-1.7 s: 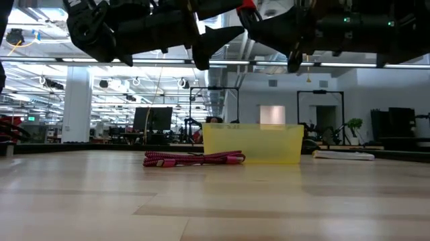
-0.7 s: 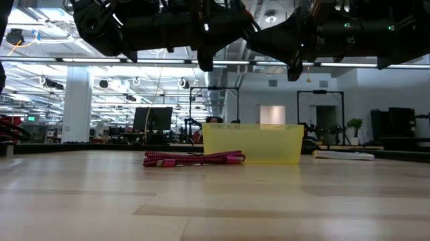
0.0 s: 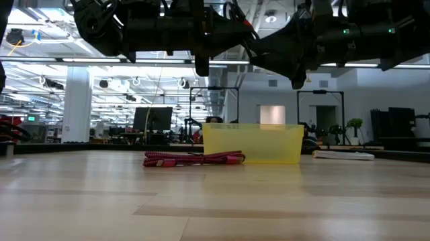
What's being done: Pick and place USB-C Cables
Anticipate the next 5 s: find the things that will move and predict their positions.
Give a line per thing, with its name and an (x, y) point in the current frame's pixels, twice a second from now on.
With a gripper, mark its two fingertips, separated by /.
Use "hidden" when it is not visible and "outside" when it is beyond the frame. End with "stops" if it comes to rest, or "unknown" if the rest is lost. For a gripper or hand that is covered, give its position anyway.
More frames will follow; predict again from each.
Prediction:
black cable with red connectors: (243, 33) (244, 48) (246, 63) (243, 93) (240, 121) (240, 126) (243, 138) (245, 147) stops
robot's left gripper: (250, 35)/(251, 32) (234, 33)/(235, 31) (243, 58)/(244, 57) (243, 114)/(244, 114) (236, 135)/(238, 135) (235, 136)/(237, 137) (237, 133)/(245, 136) (247, 75)/(253, 75) (182, 41)/(188, 37) (179, 117)/(188, 121) (189, 148)/(198, 154)
robot's right gripper: (250, 48)/(250, 61) (279, 45)/(277, 61) (333, 69)/(326, 84) (349, 81)/(339, 95) (345, 76)/(336, 90) (346, 76)/(337, 90) (346, 76)/(337, 90) (346, 76)/(337, 90) (344, 75)/(335, 88) stops

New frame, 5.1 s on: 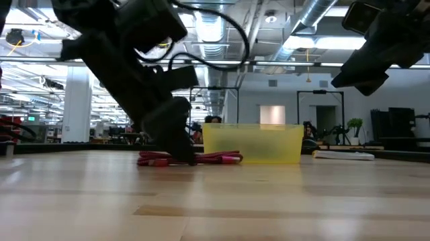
pink braided cable: (190, 159) (236, 169) (241, 170) (242, 169) (237, 168) (253, 116) (286, 31) hidden (289, 1) (278, 2) (269, 1)
robot's left gripper: (186, 157)/(195, 163) (256, 121)/(259, 99) (272, 43)/(272, 8) outside (235, 5)/outside outside outside outside outside outside outside
robot's right gripper: (341, 73)/(332, 86) (338, 68)/(330, 82) (324, 100)/(315, 112) (296, 155)/(282, 155) (294, 187)/(284, 186) (297, 175)/(296, 175) (310, 44)/(309, 45) outside outside outside outside

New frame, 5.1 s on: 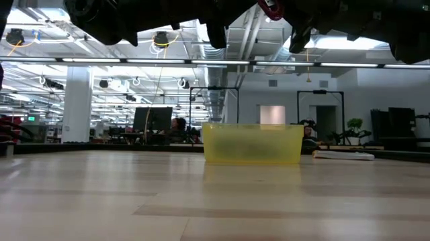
pink braided cable: (268, 1) (258, 2) (227, 4) (217, 20) (216, 23) (216, 23) (218, 27) (229, 52) (246, 103) (264, 145) (267, 154)
robot's left gripper: outside outside outside (226, 34)/(226, 33) (225, 36)/(225, 35) (225, 36)/(225, 35) (226, 34)/(226, 34) (243, 61)/(243, 61) (245, 122)/(245, 122) (239, 136)/(243, 140) (222, 32)/(232, 28)
robot's right gripper: outside outside (290, 5)/(287, 18) (310, 78)/(313, 85) (312, 121)/(318, 124) (300, 104)/(305, 107) (294, 97)/(299, 102) (304, 47)/(307, 55) (312, 44)/(314, 53) (313, 46)/(315, 54) (327, 13)/(326, 22)

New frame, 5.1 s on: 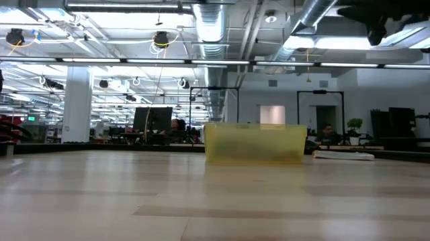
robot's left gripper: (209, 5)/outside (139, 17)/(138, 1) (115, 58)/(108, 38) (108, 76)/(103, 56) stops
robot's right gripper: (338, 3)/(335, 13) (353, 17)/(349, 26) (345, 37)/(341, 46) (343, 53)/(340, 61) stops

